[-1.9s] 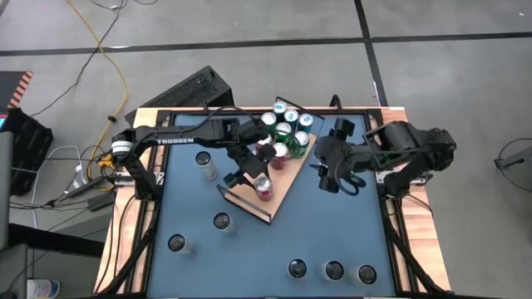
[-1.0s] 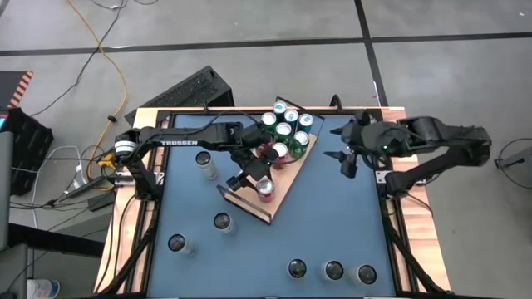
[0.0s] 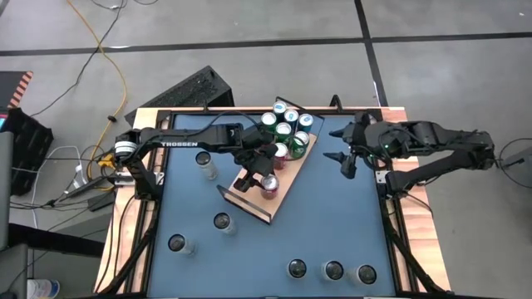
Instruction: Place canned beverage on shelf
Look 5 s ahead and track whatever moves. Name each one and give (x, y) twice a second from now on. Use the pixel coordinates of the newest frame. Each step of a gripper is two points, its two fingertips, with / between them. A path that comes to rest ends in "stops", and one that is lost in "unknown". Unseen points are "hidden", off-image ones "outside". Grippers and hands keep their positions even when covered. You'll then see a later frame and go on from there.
red soda can: (269, 187) (271, 187) (272, 185) (272, 185) (272, 185) (272, 185) (270, 184) (268, 184) (274, 184) (290, 179) (297, 169)
robot's left gripper: (273, 176)/(265, 188) (274, 171)/(265, 189) (273, 165)/(265, 185) (249, 162)/(243, 185) (236, 169)/(232, 194) (235, 174)/(230, 198) (234, 174)/(230, 198) (234, 174)/(230, 198) (234, 172)/(229, 197) (229, 159)/(226, 185) (230, 153)/(227, 179)
robot's right gripper: (323, 153)/(329, 135) (324, 154)/(329, 136) (317, 160)/(319, 141) (292, 172)/(283, 154) (277, 186)/(264, 173) (277, 184)/(264, 173) (277, 186)/(263, 174) (276, 188)/(263, 177) (279, 186)/(271, 172) (295, 179)/(291, 164) (301, 171)/(298, 157)

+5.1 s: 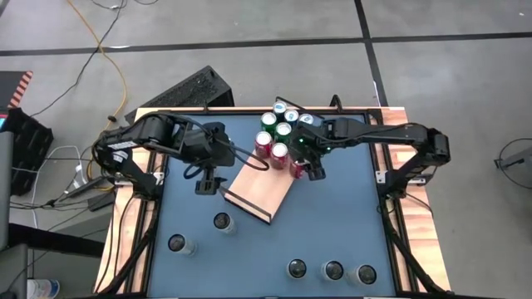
robot's left gripper: (229, 152)/(227, 178) (229, 151)/(228, 177) (229, 148)/(228, 174) (229, 148)/(228, 174) (230, 148)/(228, 175) (230, 148)/(229, 175) (231, 148)/(229, 174) (230, 148)/(229, 174) (235, 137)/(233, 163) stops
robot's right gripper: (300, 169)/(297, 154) (299, 167)/(294, 153) (299, 167)/(292, 153) (297, 167)/(290, 153) (297, 165)/(290, 151) (296, 166)/(290, 150) (294, 165)/(287, 147) (309, 172)/(305, 158) (309, 165)/(309, 164) (302, 154)/(302, 154) (301, 148)/(301, 148)

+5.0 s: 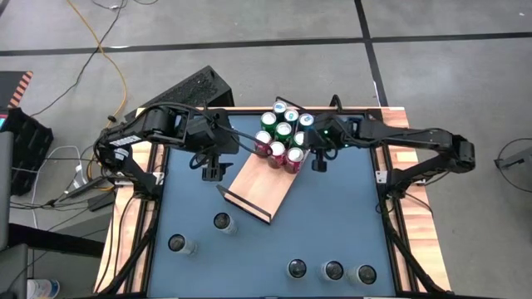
robot's left gripper: (234, 136)/(233, 163) (224, 141)/(223, 168) (207, 127)/(207, 156) (206, 127)/(206, 156) (206, 124)/(206, 154) (205, 123)/(207, 152) (205, 120)/(207, 149) (204, 119)/(207, 148) (202, 113)/(207, 142) stops
robot's right gripper: (301, 148)/(301, 148) (313, 172)/(313, 172) (332, 218)/(332, 215) (355, 255)/(360, 241) (364, 279)/(370, 263) (362, 281)/(369, 264) (362, 282)/(371, 259) (366, 282)/(375, 258) (364, 280)/(373, 256) (359, 270)/(368, 246) (360, 282)/(367, 257)

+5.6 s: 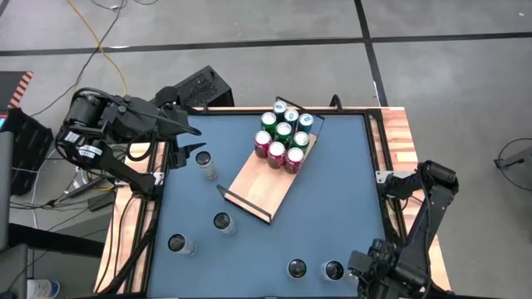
silver can with black lid: (362, 276) (356, 268) (340, 232) (307, 182) (279, 174) stops
robot's left gripper: (202, 113)/(207, 142) (202, 113)/(207, 142) (203, 113)/(207, 142) (200, 112)/(208, 139) (199, 111)/(209, 137) (198, 109)/(209, 135) (198, 108)/(209, 135) (198, 108)/(208, 135) (198, 107)/(208, 134) (195, 109)/(206, 135) (194, 106)/(205, 131)
robot's right gripper: (363, 285)/(369, 262) (359, 276)/(362, 262) (346, 231)/(349, 217) (308, 182)/(307, 168) (289, 182)/(285, 169) (282, 183)/(275, 171) (280, 185)/(271, 174) (281, 186)/(270, 171) (275, 178)/(266, 161) (290, 177)/(289, 166) (288, 178)/(288, 178)

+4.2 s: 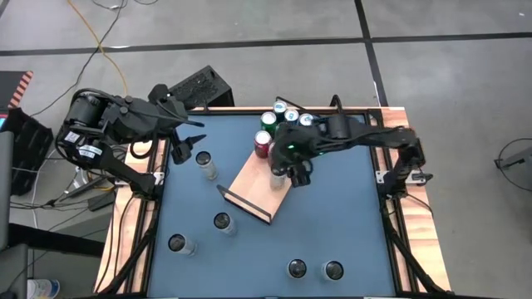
silver can with black lid: (278, 175) (278, 175) (278, 175) (277, 174) (277, 174) (274, 171) (270, 168) (265, 165) (259, 163) stops
robot's right gripper: (279, 172)/(274, 153) (285, 177)/(285, 175) (288, 171)/(288, 171) (288, 164)/(288, 164) (289, 180)/(289, 180) (282, 176)/(282, 176) (276, 171)/(276, 171) (273, 162)/(273, 162) (268, 163)/(268, 163) (266, 166)/(266, 166) (263, 161)/(263, 161)

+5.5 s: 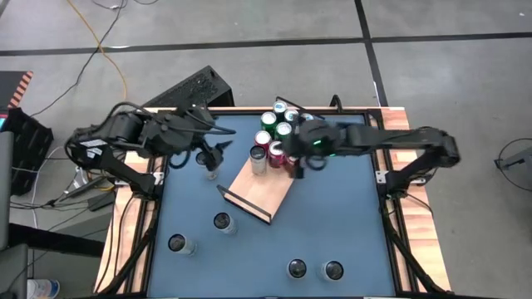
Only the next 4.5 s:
robot's left gripper: (219, 117)/(233, 140) (250, 134)/(263, 151) (249, 140)/(261, 158) (252, 136)/(263, 154) (257, 143)/(266, 161) (257, 152)/(262, 165) (257, 153)/(259, 167) (254, 154)/(253, 168) (249, 148)/(249, 162) (251, 145)/(251, 158)
robot's right gripper: (270, 149)/(270, 149) (319, 115)/(319, 115) (324, 118)/(324, 118) (324, 119)/(324, 119) (324, 119)/(324, 119) (324, 120)/(324, 120) (325, 120)/(325, 120) (327, 123)/(327, 123) stops

